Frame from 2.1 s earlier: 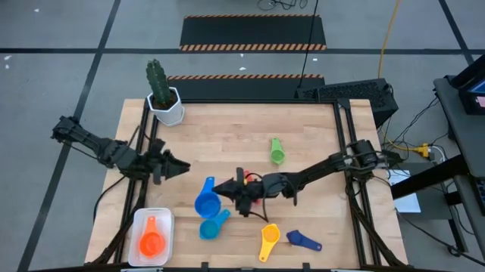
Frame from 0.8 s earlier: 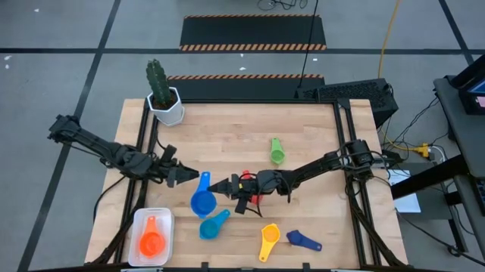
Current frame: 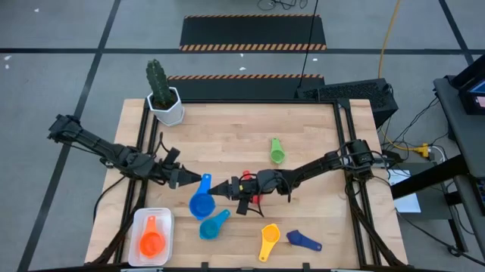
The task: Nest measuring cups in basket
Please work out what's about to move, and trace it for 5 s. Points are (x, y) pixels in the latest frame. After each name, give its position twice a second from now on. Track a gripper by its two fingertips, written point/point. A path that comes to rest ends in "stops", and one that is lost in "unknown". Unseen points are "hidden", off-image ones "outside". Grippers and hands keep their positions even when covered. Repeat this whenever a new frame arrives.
blue measuring cup: (202, 199) (202, 198) (199, 196) (196, 193) (192, 189) (175, 205) (162, 219) (156, 229) (150, 238) stops
robot's left gripper: (202, 177)/(202, 180) (202, 174)/(202, 176) (208, 178)/(208, 180) (210, 178)/(210, 178) (203, 179)/(203, 179) (186, 195)/(186, 195) (169, 216)/(169, 216) (159, 229)/(159, 229) (163, 231)/(163, 231) (161, 233)/(161, 234) (160, 233)/(160, 235)
robot's right gripper: (207, 190)/(207, 190) (207, 190)/(207, 190) (207, 187)/(207, 187) (207, 184)/(207, 184) (210, 181)/(209, 175) (219, 197)/(218, 189) (226, 208)/(227, 199) (228, 221)/(230, 211) (232, 225)/(234, 215) (232, 225)/(234, 215) (232, 220)/(234, 211)

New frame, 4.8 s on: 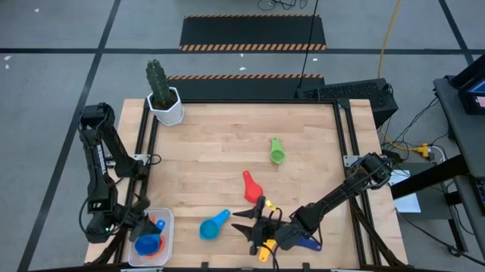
robot's left gripper: (161, 233)/(161, 234) (160, 226)/(160, 231) (167, 209)/(166, 214) (177, 195)/(177, 201) (181, 187)/(182, 193) (183, 211)/(182, 219) (181, 243)/(182, 245) (173, 242)/(173, 242) (169, 236)/(169, 236) (165, 229)/(165, 229) (153, 228)/(153, 228)
robot's right gripper: (232, 223)/(233, 213) (236, 215)/(237, 205) (228, 211)/(229, 201) (201, 234)/(198, 225) (182, 235)/(181, 233) (197, 224)/(197, 223) (233, 210)/(233, 210) (246, 196)/(246, 196) stops

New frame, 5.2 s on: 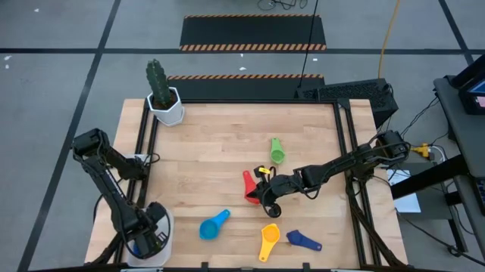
robot's left gripper: (148, 229)/(148, 229) (164, 226)/(164, 226) (187, 209)/(187, 209) (217, 200)/(218, 201) (231, 200)/(233, 207) (238, 181)/(243, 189) (244, 169)/(248, 176) (243, 162)/(248, 171) (238, 162)/(246, 171) (243, 167)/(250, 176) (245, 172)/(250, 180)
robot's right gripper: (246, 195)/(246, 195) (246, 195)/(246, 195) (260, 189)/(260, 189) (267, 190)/(267, 188) (268, 199)/(269, 192) (266, 202)/(267, 195) (268, 200)/(268, 192) (272, 188)/(272, 181) stops

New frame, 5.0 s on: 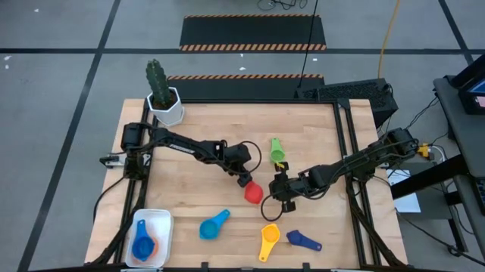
red measuring cup: (252, 189) (254, 191) (255, 193) (256, 193) (256, 191) (257, 189) (259, 187) (260, 188) (261, 188) (264, 190) (273, 199)
robot's left gripper: (245, 172)/(250, 180) (246, 175)/(247, 178) (248, 179)/(248, 179) (250, 174)/(250, 174) (251, 173)/(251, 173) (252, 173)/(252, 173) (254, 173)/(254, 179) (241, 163)/(244, 175) (244, 172)/(247, 181) (242, 185)/(244, 195) (256, 192)/(258, 203)
robot's right gripper: (271, 191)/(270, 184) (271, 191)/(270, 184) (268, 190)/(267, 183) (256, 183)/(258, 173) (255, 178)/(257, 167) (253, 177)/(254, 172) (254, 174)/(254, 174) (259, 166)/(259, 166) (260, 170)/(260, 170) (266, 182)/(266, 182) (279, 184)/(279, 184)

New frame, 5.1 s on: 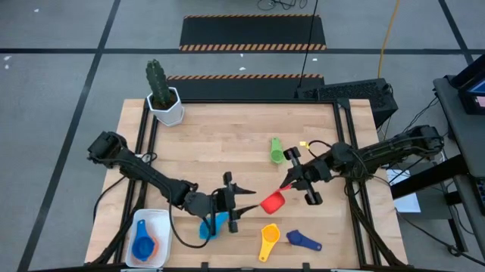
red measuring cup: (274, 200) (271, 199) (267, 195) (243, 188) (211, 205) (181, 238) (153, 264) (136, 261) hidden hidden (147, 237)
robot's left gripper: (257, 193)/(258, 206) (264, 199)/(263, 212) (263, 209)/(263, 210) (241, 195)/(241, 195) (214, 215)/(214, 215) (190, 238)/(190, 238) (161, 261)/(162, 261) (147, 256)/(148, 256) (151, 247)/(152, 247) (151, 247)/(153, 248) (156, 244)/(158, 245)
robot's right gripper: (281, 187)/(281, 187) (277, 188)/(277, 188) (276, 187)/(276, 187) (271, 173)/(269, 163) (270, 159)/(271, 149) (270, 156)/(270, 146) (267, 167)/(266, 157) stops

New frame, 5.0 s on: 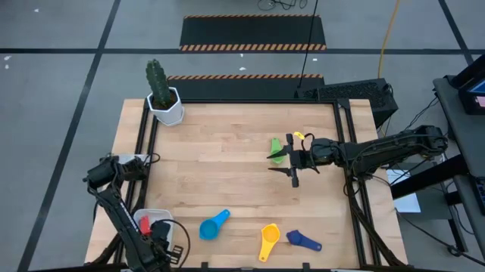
teal measuring cup: (213, 226) (213, 226) (213, 226) (213, 226) (213, 226) (213, 226) (213, 226) (213, 226) (212, 224) (215, 219) (231, 205)
robot's left gripper: (156, 244)/(158, 245) (160, 239)/(168, 240) (189, 206)/(194, 209) (206, 188)/(210, 192) (214, 200)/(218, 205) (213, 208)/(216, 213) (210, 207)/(214, 212) (211, 205)/(214, 210) (211, 203)/(214, 208) (211, 200)/(215, 205) (222, 214)/(225, 220)
robot's right gripper: (267, 168)/(266, 159) (267, 168)/(266, 159) (268, 169)/(267, 160) (267, 190)/(265, 180) (248, 214)/(245, 203) (229, 227)/(226, 218) (227, 224)/(223, 211) (225, 217)/(220, 209) (220, 215)/(219, 213) (222, 207)/(222, 206) (240, 193)/(240, 193)

